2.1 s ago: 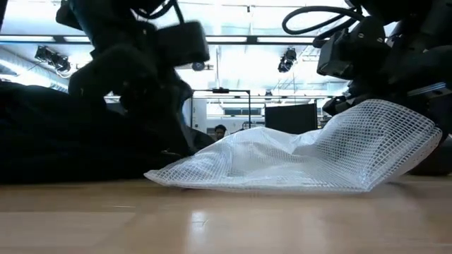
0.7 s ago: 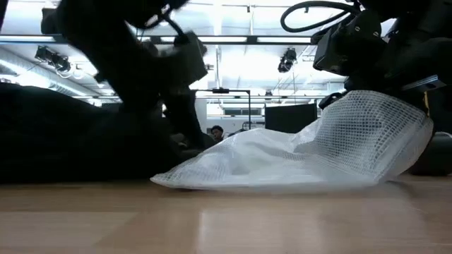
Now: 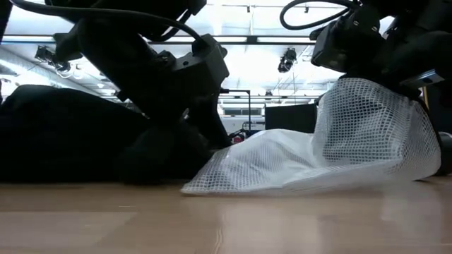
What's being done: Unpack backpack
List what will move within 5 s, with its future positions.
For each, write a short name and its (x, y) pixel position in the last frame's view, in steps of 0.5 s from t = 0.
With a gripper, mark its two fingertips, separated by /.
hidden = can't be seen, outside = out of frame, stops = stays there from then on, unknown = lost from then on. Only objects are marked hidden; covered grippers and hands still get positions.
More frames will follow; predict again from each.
white mesh zipper pouch: (322, 147) (323, 146) (320, 132) (305, 116) (285, 119) (299, 139) (300, 141) (304, 143) (275, 146) (264, 151) (265, 153)
purple packet: (247, 167) (251, 161) (254, 133) (294, 116) (357, 114) hidden hidden hidden hidden (420, 171) (420, 171)
robot's left gripper: (229, 152)/(222, 168) (239, 146)/(238, 147) (260, 98)/(260, 98) (227, 95)/(227, 95) (223, 58)/(223, 58) (203, 120)/(203, 120) (205, 123)/(205, 123) (208, 124)/(208, 124) (179, 140)/(179, 140) (169, 152)/(169, 152) (174, 151)/(174, 151)
robot's right gripper: (328, 158)/(328, 158) (327, 157)/(326, 157) (323, 150)/(320, 150) (381, 139)/(361, 137) (348, 118)/(333, 114) (365, 131)/(345, 125) (332, 158)/(320, 150) (324, 179)/(317, 176) (365, 147)/(365, 147) (370, 105)/(370, 105) (365, 147)/(356, 145)

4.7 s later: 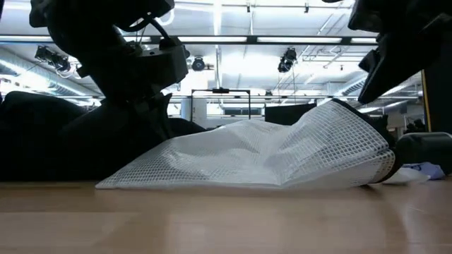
white mesh zipper pouch: (263, 152) (266, 154) (269, 154) (272, 155) (274, 157) (276, 157) (276, 159) (269, 160) (270, 160) (281, 161) (297, 163)
purple packet: (420, 171) (420, 171) (407, 148) (381, 103) hidden hidden hidden hidden hidden hidden hidden
small white packet: (395, 175) (391, 174) (386, 174) hidden hidden hidden hidden hidden (362, 78) hidden hidden
robot's left gripper: (172, 152)/(172, 152) (174, 151)/(174, 151) (174, 151)/(174, 151) (176, 151)/(176, 151) (178, 150)/(178, 150) (179, 150)/(179, 150) (181, 149)/(181, 149) (180, 149)/(180, 149) (179, 150)/(179, 150) (179, 151)/(179, 151) (192, 127)/(191, 129)
robot's right gripper: (364, 100)/(363, 101) (360, 177)/(351, 169) (343, 150)/(342, 150) (351, 89)/(351, 89) (356, 112)/(357, 110) (381, 84)/(360, 98) (374, 184)/(359, 178) (358, 175)/(356, 175) (364, 80)/(363, 80) (369, 95)/(367, 93) (363, 95)/(361, 91)

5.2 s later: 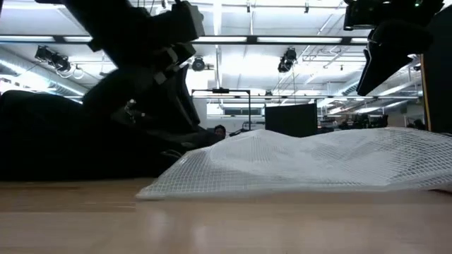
white mesh zipper pouch: (304, 164) (304, 164) (304, 164) (304, 164) (304, 164) (304, 164) (304, 164) (304, 164) (304, 164) (304, 164) (266, 161)
robot's left gripper: (195, 123)/(193, 128) (212, 101)/(200, 113) (213, 39)/(197, 29) (170, 53)/(162, 40) (158, 68)/(154, 55) stops
robot's right gripper: (360, 94)/(359, 91) (356, 92)/(355, 90) (349, 93)/(349, 92) (353, 112)/(352, 110) (333, 99)/(332, 99) (301, 62)/(300, 67) outside/(273, 5) (256, 14)/(258, 21) (243, 64)/(248, 63) (344, 97)/(330, 98) outside/(426, 181)

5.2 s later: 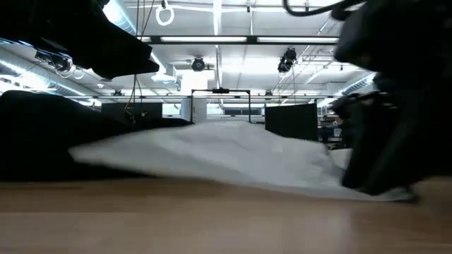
white mesh zipper pouch: (242, 159) (231, 160) (225, 161) (226, 161) (221, 151) (235, 143) (240, 144) (242, 147) (242, 147) (238, 146) (235, 136)
robot's right gripper: (374, 203)/(355, 196) (239, 84)/(238, 83) (237, 102)/(238, 107) (216, 121)/(218, 125) (221, 139)/(221, 138) (253, 116)/(253, 116) (251, 114)/(256, 111) (253, 67)/(251, 63) (290, 137)/(280, 118) (276, 154)/(272, 136) (251, 132)/(251, 131)

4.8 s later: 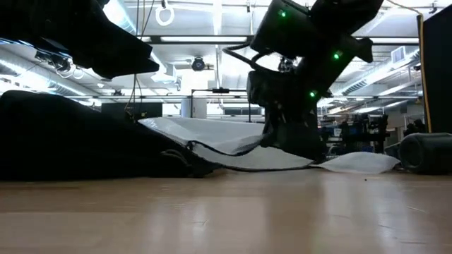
white mesh zipper pouch: (232, 144) (240, 125) (257, 133) (260, 135) (260, 135) (256, 133) (248, 130) (227, 120) (215, 115) (220, 125) (222, 133)
robot's left gripper: (158, 68)/(154, 54) (158, 68)/(154, 54) (158, 68)/(154, 55) (158, 68)/(154, 54) (158, 68)/(154, 55) (158, 68)/(154, 54) (158, 68)/(154, 54) (158, 67)/(154, 54) (164, 54)/(159, 42) (173, 42)/(160, 27) (176, 59)/(165, 43)
robot's right gripper: (262, 144)/(262, 143) (253, 109)/(253, 109) (268, 113)/(268, 113) (269, 115)/(269, 115) (269, 114)/(269, 114) (266, 113)/(266, 113) (262, 111)/(262, 111) (234, 99)/(234, 99) (226, 93)/(226, 93) (237, 113)/(237, 113) (228, 117)/(228, 117)

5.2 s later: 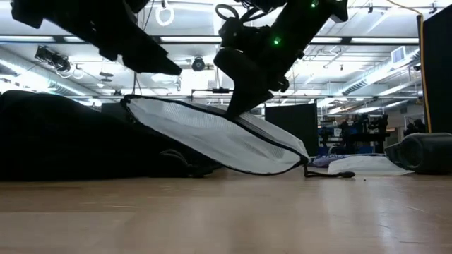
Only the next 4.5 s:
white mesh zipper pouch: (219, 133) (216, 130) (212, 125) (205, 115) (202, 115) (256, 146) (263, 147) stops
small white packet: (367, 165) (367, 165) (367, 165) (367, 165) (367, 165) (370, 165) (377, 165) stops
robot's left gripper: (180, 72)/(169, 59) (191, 83)/(183, 75) (189, 53)/(184, 40) (181, 72)/(174, 63) (159, 85)/(156, 91) (156, 86)/(152, 91) (165, 84)/(155, 95) (178, 98)/(161, 109) (177, 101)/(169, 112) (180, 117)/(175, 135)
robot's right gripper: (229, 118)/(229, 118) (227, 116)/(227, 116) (221, 105)/(221, 105) (214, 82)/(214, 82) (201, 79)/(201, 79) (195, 72)/(195, 72) (193, 70)/(193, 70) (193, 68)/(193, 68) (192, 66)/(192, 66) (191, 63)/(192, 63)

